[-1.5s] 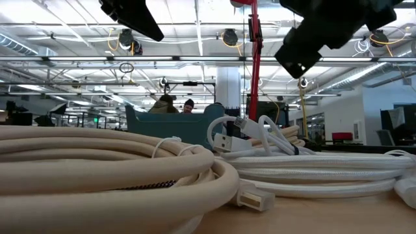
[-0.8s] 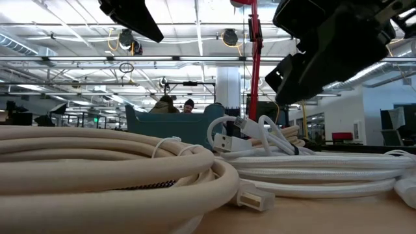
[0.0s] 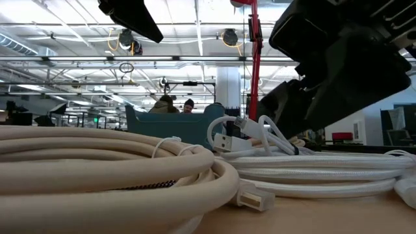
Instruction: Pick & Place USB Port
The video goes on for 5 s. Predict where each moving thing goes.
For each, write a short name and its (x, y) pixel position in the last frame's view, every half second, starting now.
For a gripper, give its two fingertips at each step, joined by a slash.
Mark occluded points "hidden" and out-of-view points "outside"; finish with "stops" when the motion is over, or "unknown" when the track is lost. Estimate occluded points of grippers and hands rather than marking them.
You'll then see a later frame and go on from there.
thin white USB cable: (261, 139) (261, 141) (261, 142) (265, 125) (259, 86) (353, 47) hidden hidden hidden hidden hidden
robot's left gripper: (162, 41)/(163, 40) (162, 41)/(163, 40) (162, 41)/(163, 39) (162, 41)/(163, 40) (162, 41)/(163, 40) (162, 41)/(163, 40) (162, 41)/(163, 40) (162, 41)/(163, 40) (162, 41)/(163, 40) (163, 42)/(165, 41) (168, 55)/(170, 54)
robot's right gripper: (300, 144)/(272, 155) (296, 145)/(272, 154) (292, 175)/(264, 184) (284, 181)/(267, 187) (251, 113)/(249, 115) (399, 57)/(399, 60) outside outside outside outside outside

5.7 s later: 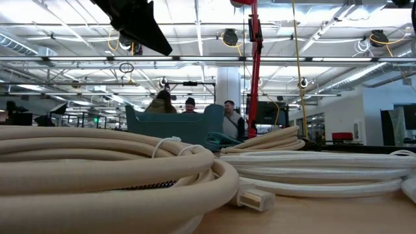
teal coiled cable: (239, 142) (239, 142) (239, 142) (239, 142) (239, 142) (239, 142) (235, 142) (234, 141) (254, 118) (267, 119) (277, 127)
beige coiled cable: (264, 141) (264, 141) (264, 141) (264, 141) (264, 141) (264, 141) (265, 149) stops
robot's right gripper: outside outside (258, 57)/(260, 61) (256, 130)/(256, 131) (256, 136)/(257, 139) (255, 135)/(255, 139) (246, 162)/(247, 163) (243, 159)/(243, 160) (248, 126)/(248, 126) (278, 134)/(278, 134) (283, 140)/(284, 140)

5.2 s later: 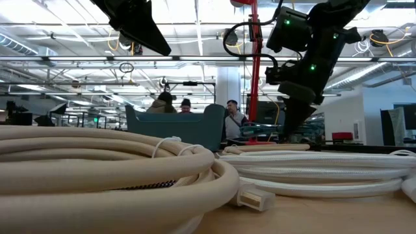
teal coiled cable: (281, 131) (299, 149) stops
beige coiled cable: (266, 151) (266, 151) (266, 151) (266, 151) (266, 151) (267, 151) (265, 139) (242, 85) (211, 62) (189, 74) (170, 95)
robot's left gripper: (170, 54)/(171, 53) (170, 54)/(171, 53) (170, 54)/(171, 52) (171, 52)/(173, 51) (172, 52)/(173, 50) (172, 52)/(173, 50) (175, 47)/(177, 45) (159, 49)/(163, 48) (124, 29)/(129, 28) (124, 27)/(129, 26) (119, 20)/(123, 18)
robot's right gripper: (284, 140)/(285, 139) (284, 141)/(287, 139) (283, 126)/(280, 129) (299, 149)/(289, 147) (303, 163)/(288, 157) (307, 189)/(296, 182) (277, 165)/(277, 164) (243, 94)/(243, 94) (203, 71)/(203, 71) (180, 72)/(181, 72) (164, 96)/(164, 96)

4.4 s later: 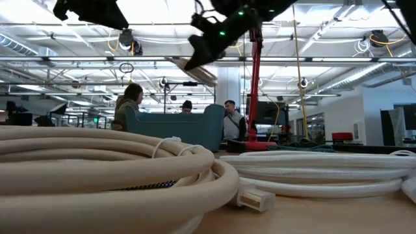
beige coiled cable: (194, 70) (170, 92) (171, 108) (168, 117) (163, 124) hidden hidden hidden hidden hidden hidden
robot's left gripper: (124, 27)/(129, 26) (121, 24)/(126, 22) (115, 9)/(119, 6) (115, 9)/(119, 6) (115, 9)/(119, 6) (115, 9)/(119, 6) (115, 10)/(119, 7) (115, 10)/(119, 8) (113, 8)/(117, 5) (91, 38)/(91, 31) (86, 66)/(79, 55)
robot's right gripper: (188, 71)/(188, 71) (163, 92)/(163, 92) (165, 106)/(165, 106) (158, 125)/(158, 125) (154, 128)/(154, 128) (156, 129)/(159, 127) (153, 120)/(159, 115) (154, 95)/(162, 89) (171, 25)/(178, 26) (227, 15)/(225, 21) (250, 106)/(251, 96)

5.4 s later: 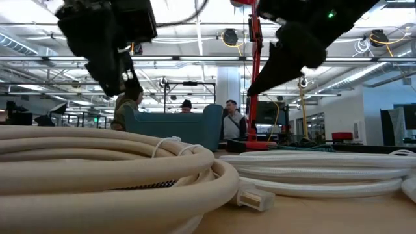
beige coiled cable: (110, 180) (110, 180) (110, 180) (110, 180) (110, 180) (110, 180) (112, 179) (123, 164) (159, 98) (188, 52) (192, 82)
robot's left gripper: (118, 87)/(112, 75) (66, 171)/(56, 159) outside (22, 106)/(25, 87) (11, 129)/(22, 75) outside/(6, 87) (25, 164)/(33, 99) (27, 132)/(28, 129) (72, 31)/(72, 28) (146, 36)/(146, 35) (156, 73)/(156, 72)
robot's right gripper: (248, 105)/(251, 100) (253, 92)/(256, 93) (253, 91)/(256, 92) (254, 89)/(256, 89) (250, 82)/(253, 83) stops

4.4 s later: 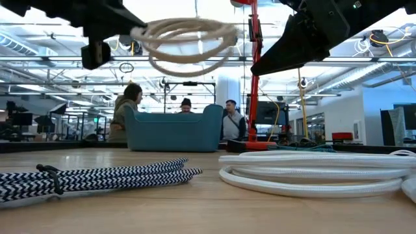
teal coiled cable: (300, 149) (300, 149) (300, 149) (300, 149) (300, 149) (300, 149) (300, 149) (300, 149) (300, 149) (303, 149) (307, 138)
beige coiled cable: (187, 46) (191, 76) (193, 104) (188, 119) (184, 127) stops
robot's left gripper: (147, 29)/(147, 28) (150, 65)/(150, 64) (177, 94)/(177, 94) (169, 113)/(170, 113) (168, 117)/(173, 110) (165, 93)/(173, 83) (160, 48)/(164, 34) (132, 49)/(132, 26) (139, 48)/(138, 28) stops
robot's right gripper: (250, 82)/(253, 83) (250, 82)/(252, 83) (250, 82)/(252, 83) (250, 84)/(253, 85) (250, 83)/(253, 84) (250, 83)/(253, 84) (251, 85)/(253, 86) (260, 99)/(265, 97) (281, 143)/(289, 138) (299, 161)/(308, 156) (296, 159)/(297, 159)

